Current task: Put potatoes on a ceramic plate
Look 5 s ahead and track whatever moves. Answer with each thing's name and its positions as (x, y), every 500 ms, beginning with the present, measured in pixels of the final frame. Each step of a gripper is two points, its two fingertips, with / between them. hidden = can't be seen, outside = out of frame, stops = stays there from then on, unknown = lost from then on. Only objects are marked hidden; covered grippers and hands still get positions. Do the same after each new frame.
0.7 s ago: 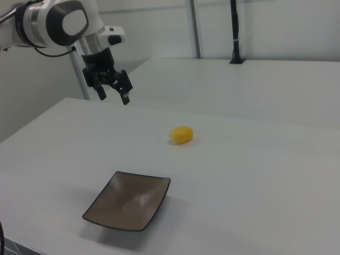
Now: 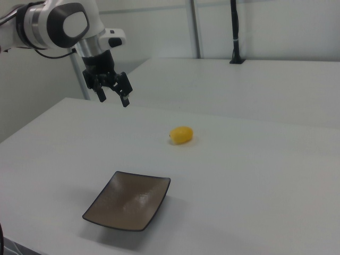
yellow potato: (181, 135) (181, 135) (181, 135) (181, 135) (181, 135) (181, 135) (181, 135) (181, 130) (181, 125) (173, 120) (143, 114)
gripper: (127, 105)/(105, 101) (126, 106)/(110, 98) (144, 97)/(139, 84) (157, 101)/(154, 86) (169, 119)/(167, 103) (177, 132)/(174, 116) (184, 137)/(182, 121) (182, 141)/(179, 126) (183, 141)/(180, 131) (181, 120)/(177, 110) (156, 104)/(149, 96)

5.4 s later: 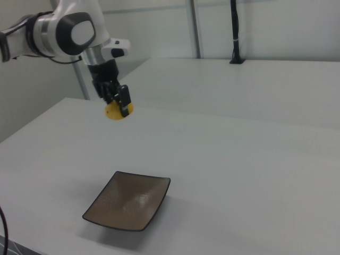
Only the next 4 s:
yellow potato: (119, 110) (121, 141) (123, 171) (127, 192) (133, 200) stops
gripper: (126, 116)/(114, 112) (104, 153)/(87, 151) (117, 187)/(99, 184) (142, 199)/(125, 196) (147, 202)/(122, 197) (143, 149)/(121, 144) (118, 98)/(95, 94) (125, 100)/(102, 95) (130, 97)/(107, 93)

